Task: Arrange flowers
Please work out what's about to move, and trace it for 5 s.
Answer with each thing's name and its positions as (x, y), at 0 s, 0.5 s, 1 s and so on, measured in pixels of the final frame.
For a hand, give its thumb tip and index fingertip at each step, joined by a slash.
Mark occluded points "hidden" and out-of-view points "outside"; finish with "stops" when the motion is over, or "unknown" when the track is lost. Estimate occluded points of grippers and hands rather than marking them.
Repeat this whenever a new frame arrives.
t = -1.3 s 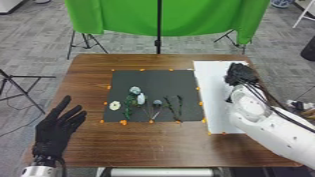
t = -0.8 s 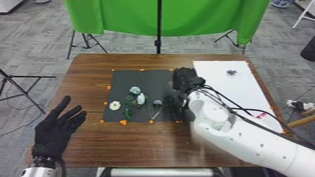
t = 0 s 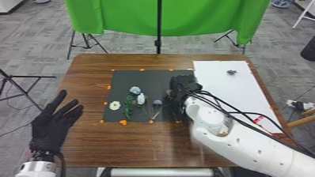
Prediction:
dark blue flower head with short stem: (231, 72) hidden hidden hidden hidden hidden hidden hidden hidden (212, 72) hidden
left robot hand: (64, 91)/(77, 101) (73, 88)/(86, 98) (84, 83)/(95, 93) (94, 74)/(104, 84) (98, 68)/(109, 79) (89, 71)/(101, 82) (81, 76)/(93, 86) (82, 74)/(95, 85) (82, 76)/(94, 86) (76, 81)/(88, 91) (77, 82)/(90, 91)
right robot hand: (171, 97)/(171, 90) (186, 91)/(188, 83) (215, 77)/(220, 68) (228, 70)/(233, 66) (230, 72)/(234, 67) (231, 69)/(235, 64) (228, 70)/(234, 65) (231, 77)/(235, 72) (228, 78)/(230, 72) (213, 75)/(213, 69) (191, 101)/(193, 94)

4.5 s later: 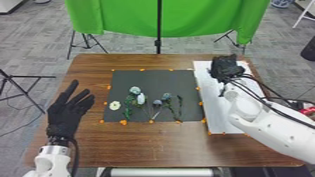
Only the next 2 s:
dark blue flower head with short stem: (212, 72) hidden hidden hidden (186, 99)
right robot hand: (213, 75)/(213, 69) (191, 101)/(193, 94) (198, 87)/(199, 86) (205, 74)/(205, 79) (213, 60)/(211, 71)

